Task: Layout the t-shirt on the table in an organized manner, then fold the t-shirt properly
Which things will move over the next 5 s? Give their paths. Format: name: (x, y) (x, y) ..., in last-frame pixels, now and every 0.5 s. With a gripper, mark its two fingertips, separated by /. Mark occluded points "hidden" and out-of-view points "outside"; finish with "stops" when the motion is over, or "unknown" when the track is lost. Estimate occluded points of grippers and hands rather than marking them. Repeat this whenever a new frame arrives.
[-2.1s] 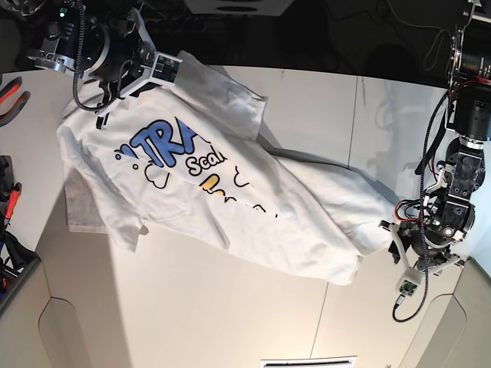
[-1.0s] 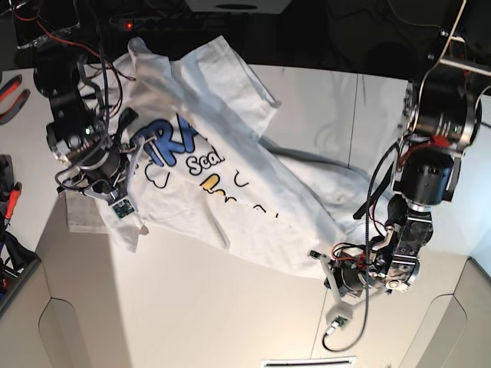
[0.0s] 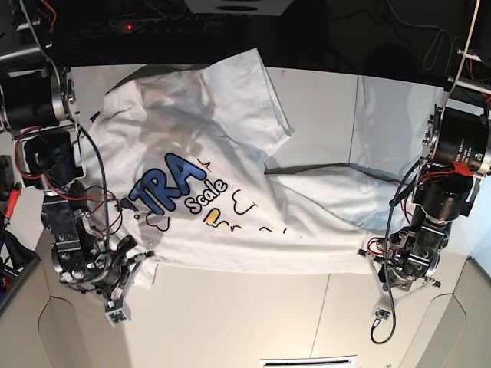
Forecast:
white printed t-shirt: (221, 178) (220, 180) (221, 182) (233, 192) (257, 205) (243, 200) (232, 187) (224, 179) (221, 176) (221, 182) (222, 178)
robot's left gripper: (391, 275)/(390, 275) (384, 283)/(373, 278) (365, 269)/(356, 265) (356, 245)/(350, 242) (359, 238)/(353, 235) (347, 240)/(342, 237) (360, 260)/(354, 257) (346, 256)/(340, 253) (333, 225)/(328, 221) (337, 229)/(334, 227) (338, 230)/(335, 228)
robot's right gripper: (122, 285)/(122, 285) (213, 241)/(213, 241) (225, 111)/(225, 112) (192, 57)/(192, 57) (236, 93)/(236, 93) (273, 118)/(272, 118) (228, 42)/(227, 42) (194, 34)/(194, 34) (213, 67)/(213, 67) (281, 107)/(281, 107) (276, 155)/(276, 155)

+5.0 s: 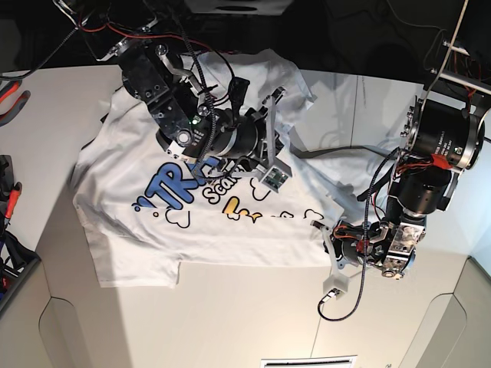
white printed t-shirt: (222, 178) (224, 175) (226, 170) (225, 169) (224, 169) (230, 170) (234, 172) (236, 172) (234, 173) (229, 178) (223, 183)
robot's left gripper: (338, 230)/(335, 228) (337, 230)/(334, 228) (350, 249)/(347, 247) (345, 267)/(343, 265) (346, 221)/(343, 219) (349, 239)/(346, 237) (361, 274)/(358, 272) (407, 284)/(404, 283) (412, 229)/(410, 228) (373, 236)/(370, 234) (394, 317)/(391, 316)
robot's right gripper: (276, 155)/(276, 155) (263, 114)/(262, 114) (201, 48)/(201, 49) (230, 92)/(230, 92) (260, 125)/(260, 125) (214, 102)/(214, 102) (200, 95)/(200, 95) (165, 221)/(165, 221) (139, 201)/(139, 201) (131, 195)/(131, 195) (92, 260)/(92, 260)

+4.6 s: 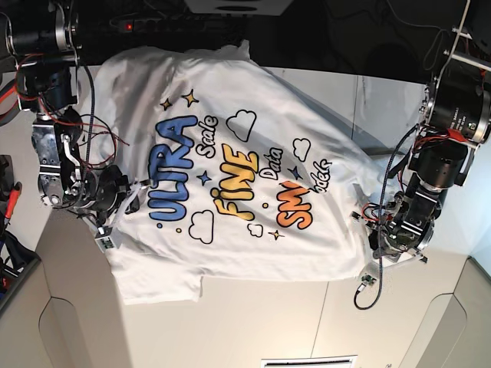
white printed t-shirt: (228, 179) (222, 184) (216, 189) (215, 189) (214, 189) (212, 190) (212, 191) (212, 192) (212, 192) (218, 195) (222, 197)
robot's left gripper: (380, 242)/(377, 240) (387, 318)/(384, 317) (406, 216)/(404, 216) (403, 176)/(401, 176) (378, 173)/(376, 173) (393, 123)/(391, 123) (422, 125)/(420, 124) (375, 233)/(373, 233) (332, 243)/(331, 242) (383, 248)/(382, 247) (389, 297)/(380, 293)
robot's right gripper: (125, 200)/(125, 200) (92, 286)/(92, 286) (205, 289)/(205, 289) (280, 275)/(280, 275) (249, 243)/(249, 243) (213, 253)/(213, 253) (217, 257)/(217, 257) (257, 345)/(257, 345) (208, 221)/(208, 221) (167, 150)/(167, 150) (163, 175)/(149, 180)

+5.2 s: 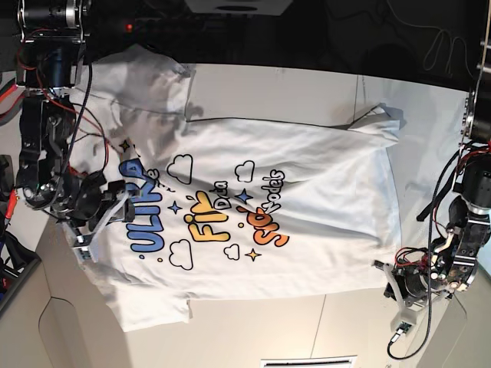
white printed t-shirt: (221, 198) (220, 198) (220, 198) (220, 198) (220, 198) (220, 198) (221, 197) (221, 196) (214, 189) (207, 180) (205, 176)
robot's left gripper: (395, 293)/(387, 289) (407, 241)/(400, 240) (411, 226)/(402, 226) (362, 238)/(348, 235) (368, 231)/(353, 228) (369, 231)/(354, 228) (408, 230)/(394, 228) (430, 149)/(419, 152) (432, 125)/(417, 127) (422, 136)/(406, 133) (400, 66)/(385, 63)
robot's right gripper: (129, 216)/(111, 217) (64, 223)/(54, 218) (44, 160)/(37, 153) (85, 121)/(72, 116) (50, 126)/(39, 118) (85, 116)/(75, 105) (103, 102)/(91, 95) (95, 93)/(94, 92) (79, 93)/(78, 93) (52, 112)/(51, 111) (52, 110)/(51, 110)

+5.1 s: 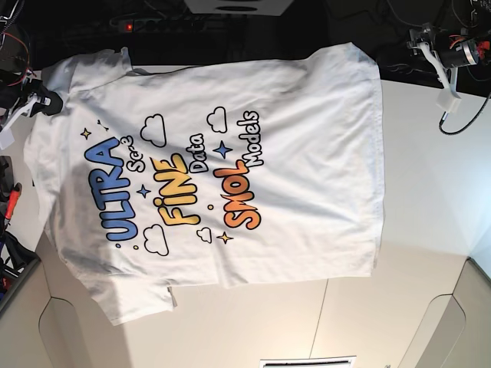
white printed t-shirt: (205, 176) (205, 176) (205, 176) (205, 176) (206, 177) (211, 184) (222, 200) (232, 217) stops
robot's left gripper: (398, 62)/(383, 59) (395, 66)/(380, 64) (395, 72)/(378, 70) (388, 72)/(372, 69) (368, 69)/(363, 68) (405, 97)/(405, 97) (441, 112)/(440, 112) (441, 169)/(440, 169) (417, 181)/(416, 181) (436, 190)/(422, 186) (460, 211)/(446, 207)
robot's right gripper: (52, 110)/(51, 110) (52, 111)/(51, 110) (53, 112)/(52, 112) (53, 112)/(52, 112) (53, 111)/(52, 110) (57, 116)/(55, 115) (72, 107)/(70, 108) (65, 155)/(63, 155) (102, 161)/(101, 161) (90, 187)/(70, 189) (55, 144)/(41, 144)

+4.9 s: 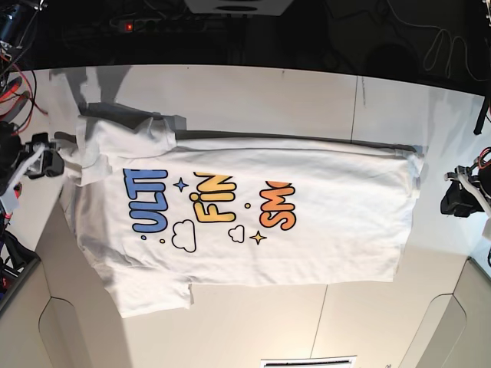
white printed t-shirt: (235, 214) (235, 214) (235, 215) (236, 217) (236, 217) (236, 218) (236, 216) (242, 205) (257, 190) (259, 189) (256, 185)
robot's left gripper: (458, 209)/(444, 206) outside/(481, 235) outside/(485, 241) outside/(485, 241) outside/(485, 241) (468, 233)/(468, 233) (406, 188)/(405, 188) (411, 143)/(411, 143) (430, 125)/(430, 125) stops
robot's right gripper: (55, 170)/(40, 171) (81, 122)/(59, 119) (110, 124)/(87, 124) (116, 149)/(115, 149) (149, 217)/(129, 217) (124, 222)/(124, 222) (89, 187)/(89, 187) (97, 138)/(97, 138) (96, 126)/(96, 126) (105, 150)/(105, 150) (98, 123)/(97, 123)

